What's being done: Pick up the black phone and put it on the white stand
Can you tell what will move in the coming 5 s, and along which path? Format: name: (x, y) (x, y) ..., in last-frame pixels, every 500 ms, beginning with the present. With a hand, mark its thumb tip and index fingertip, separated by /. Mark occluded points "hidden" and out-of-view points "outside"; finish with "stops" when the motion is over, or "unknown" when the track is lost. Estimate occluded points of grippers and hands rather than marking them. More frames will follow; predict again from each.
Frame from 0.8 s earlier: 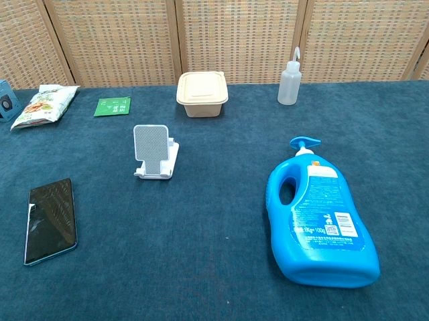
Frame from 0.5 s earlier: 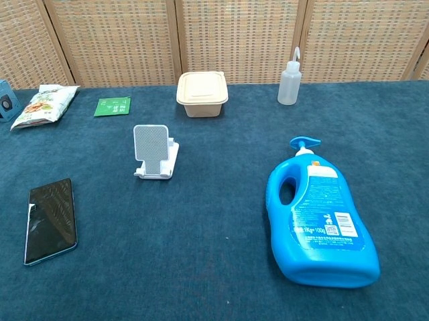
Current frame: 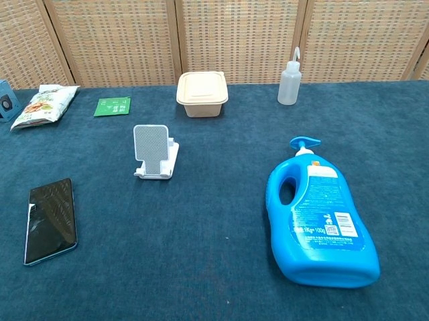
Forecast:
black phone: (51, 221) (51, 221) (51, 221) (51, 221) (51, 221) (45, 226) (72, 170) (104, 128) (132, 120) (146, 120) (150, 127)
five-fingered robot hand: outside outside (1, 209)/(74, 175) (5, 220)/(83, 187) (14, 228)/(86, 200) (17, 230)/(71, 208) (48, 174)/(97, 152) (82, 127)/(129, 113) (111, 110)/(157, 111) (126, 112)/(172, 116) (131, 119)/(177, 125)

